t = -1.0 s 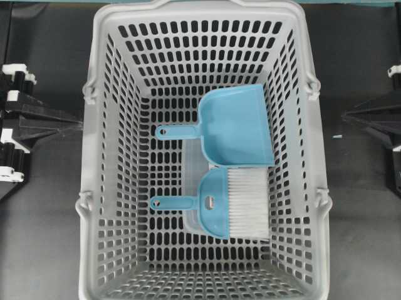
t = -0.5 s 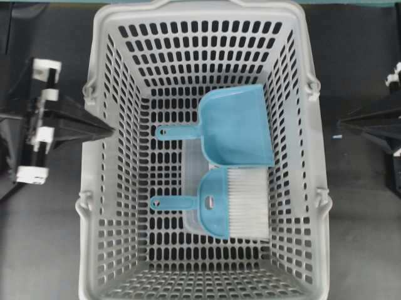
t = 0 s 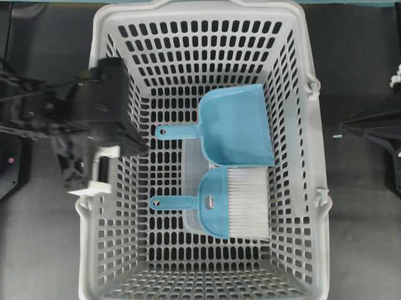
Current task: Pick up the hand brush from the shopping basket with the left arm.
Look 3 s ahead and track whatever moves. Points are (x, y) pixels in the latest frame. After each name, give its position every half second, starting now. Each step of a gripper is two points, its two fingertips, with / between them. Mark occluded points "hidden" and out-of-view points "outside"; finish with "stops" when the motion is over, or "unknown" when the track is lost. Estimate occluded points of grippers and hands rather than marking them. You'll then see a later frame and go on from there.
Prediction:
robot's left gripper: (150, 149)/(149, 154) (170, 168)/(170, 175) (179, 173)/(178, 219) (173, 182)/(173, 225) (175, 184)/(175, 225) (180, 199)/(179, 213) (186, 194)/(185, 210)
robot's right gripper: (356, 127)/(355, 118) (357, 144)/(353, 102) (357, 147)/(353, 99) (357, 147)/(353, 99) (356, 148)/(352, 101) (355, 151)/(350, 105) (354, 152)/(350, 106)

